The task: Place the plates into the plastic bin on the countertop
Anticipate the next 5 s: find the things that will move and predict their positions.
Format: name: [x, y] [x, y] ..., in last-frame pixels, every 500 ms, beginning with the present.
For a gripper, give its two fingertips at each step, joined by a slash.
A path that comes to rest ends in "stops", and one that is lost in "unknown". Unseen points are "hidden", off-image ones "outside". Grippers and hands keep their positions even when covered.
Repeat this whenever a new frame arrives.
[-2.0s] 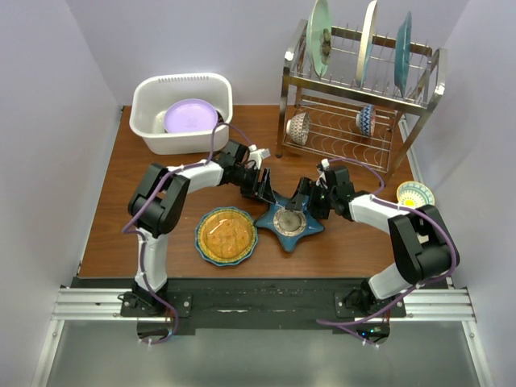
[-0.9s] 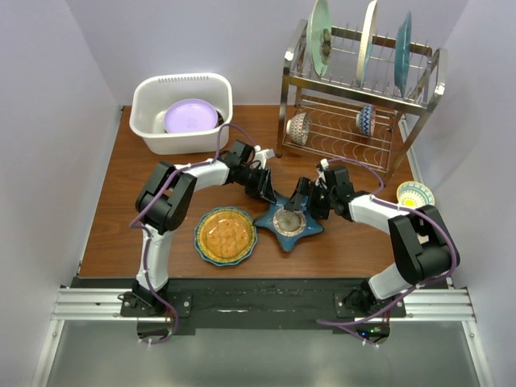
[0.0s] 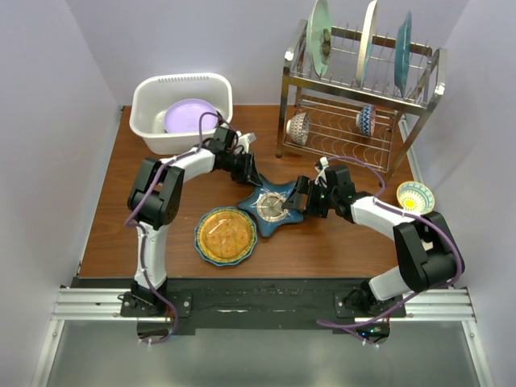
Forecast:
blue star-shaped dish: [272, 206] [267, 198] [262, 189] [260, 180] [256, 165] [247, 147] [238, 134] [231, 124] [222, 114] [212, 104] [205, 95]
robot's left gripper: [259, 185]/[262, 185] [252, 178]/[255, 177] [247, 167]/[250, 167] [245, 158]/[247, 158] [240, 144]/[243, 144] [229, 123]/[231, 122] [217, 115]/[219, 114] [207, 106]/[210, 105] [195, 96]/[197, 94] [187, 90]/[189, 88] [179, 84]/[180, 81]
robot's right gripper: [283, 206]/[302, 212] [283, 205]/[301, 211] [283, 205]/[301, 210] [283, 206]/[301, 211] [283, 206]/[301, 212] [283, 207]/[301, 212] [281, 208]/[300, 213] [278, 210]/[297, 214] [276, 212]/[295, 215] [274, 214]/[293, 217] [272, 215]/[292, 218]

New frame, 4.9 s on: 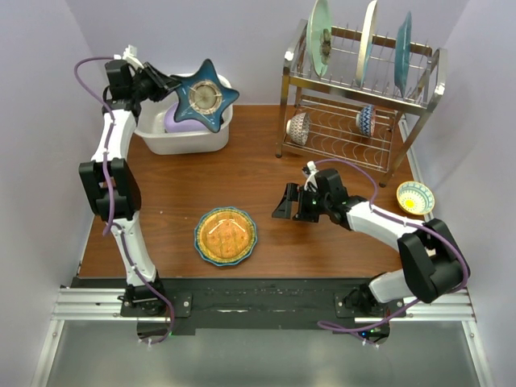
blue star-shaped dish: [205, 96] [202, 89] [198, 89] [195, 95] [193, 102] [191, 107] [188, 110] [187, 113] stops
robot's left gripper: [179, 84]/[180, 82] [175, 83]/[177, 80] [171, 83]/[172, 80] [168, 93]/[169, 90] [169, 100]/[170, 97] [165, 107]/[166, 104] [164, 110]/[165, 106] [164, 113]/[168, 105] [161, 116]/[169, 100] [147, 101]/[157, 84] [151, 104]/[162, 88]

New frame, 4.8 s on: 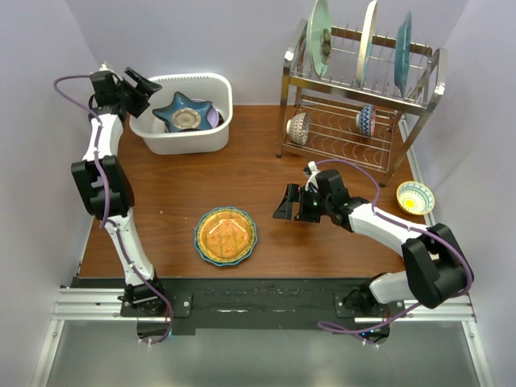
yellow woven-pattern plate: [226, 235] [226, 235] [226, 235] [226, 235] [226, 235] [225, 235] [221, 236] [218, 236] [220, 237] [235, 234] [254, 225]
clear pinkish glass plate: [226, 234] [226, 234] [226, 234] [226, 234] [225, 234] [224, 235] [221, 236] [219, 236] [221, 234] [234, 227] [254, 216]
robot's left gripper: [150, 103]/[160, 87] [150, 91]/[163, 77] [171, 120]/[187, 112] [182, 167]/[197, 159] [186, 197]/[200, 189] [187, 210]/[201, 201] [190, 218]/[203, 209] [193, 220]/[205, 211] [194, 218]/[206, 209] [195, 217]/[206, 209] [200, 219]/[207, 214]
robot's right gripper: [274, 215]/[293, 218] [273, 216]/[293, 218] [265, 216]/[284, 216] [255, 223]/[268, 222] [246, 228]/[256, 227] [242, 232]/[252, 230] [241, 235]/[250, 233] [240, 235]/[243, 235] [242, 230]/[244, 230] [254, 223]/[256, 223] [277, 213]/[279, 212]

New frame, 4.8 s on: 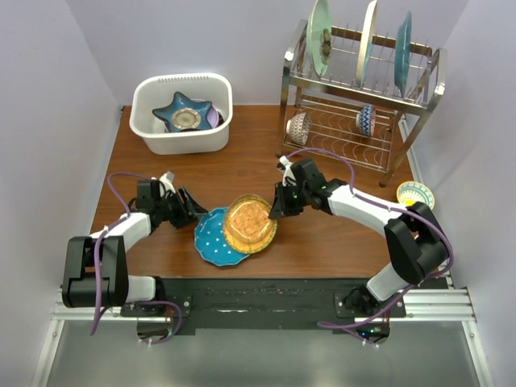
blue polka-dot plate: [226, 236] [231, 234] [242, 231] [248, 225] [242, 221] [229, 218] [224, 215] [222, 210] [221, 201] [222, 188] [224, 173]
yellow woven-pattern plate: [250, 227] [264, 220] [272, 217] [279, 212] [284, 209] [285, 212] stops
clear pinkish glass plate: [249, 219] [264, 211] [272, 207] [278, 201] [285, 199] [287, 204] [286, 210] stops
robot's left gripper: [198, 218]/[207, 212] [204, 224]/[208, 221] [216, 225]/[219, 224] [225, 224]/[226, 223] [216, 220]/[218, 219] [200, 217]/[202, 217] [197, 217]/[198, 216] [195, 207]/[196, 207] [194, 198]/[195, 198] [195, 188]/[196, 188] [196, 171]/[197, 171]
robot's right gripper: [270, 216]/[272, 216] [286, 209]/[289, 209] [293, 207]/[295, 207] [300, 203]/[302, 203] [307, 199]/[309, 199] [308, 208]/[310, 208] [305, 213]/[314, 215] [302, 208]/[320, 212] [305, 206]/[326, 209] stops

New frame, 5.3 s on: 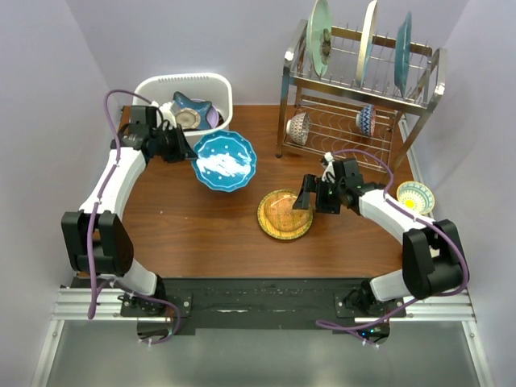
blue polka-dot plate: [224, 160] [217, 140] [211, 117] [207, 101] [204, 93] [197, 98] [190, 103] [185, 106] [185, 107] [194, 108] [199, 109]
robot's left gripper: [195, 157]/[197, 157] [188, 139]/[189, 138] [181, 114]/[182, 113] [179, 106]/[180, 105] [176, 99]/[177, 98] [165, 99]/[166, 98] [161, 110]/[162, 109] [160, 113]/[161, 112] [159, 115]/[160, 113] [146, 110]/[156, 98] [142, 96]/[154, 83]
robot's right gripper: [293, 207]/[315, 210] [285, 207]/[306, 209] [281, 209]/[302, 211] stops

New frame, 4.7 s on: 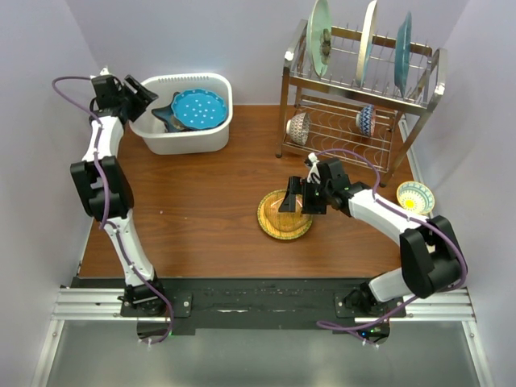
clear pinkish glass plate: [285, 211] [285, 211] [285, 211] [285, 211] [285, 211] [285, 212] [285, 214] [296, 206] [305, 205] [309, 204] [309, 203]
robot's left gripper: [146, 108]/[157, 96] [142, 90]/[154, 78] [166, 103]/[179, 94] [189, 138]/[202, 130] [206, 158]/[219, 152] [212, 166]/[225, 160] [222, 178]/[235, 172] [239, 197]/[250, 194] [250, 206]/[259, 204] [261, 211]/[266, 211] [267, 213]/[267, 213]
robot's right gripper: [280, 210]/[301, 211] [281, 211]/[302, 212] [286, 209]/[308, 210] [295, 208]/[313, 208] [301, 210]/[314, 210] [304, 212]/[308, 212] [306, 212]/[306, 212] [318, 203]/[319, 203] [328, 206]/[328, 206] [333, 206]/[333, 206] [333, 206]/[334, 206]

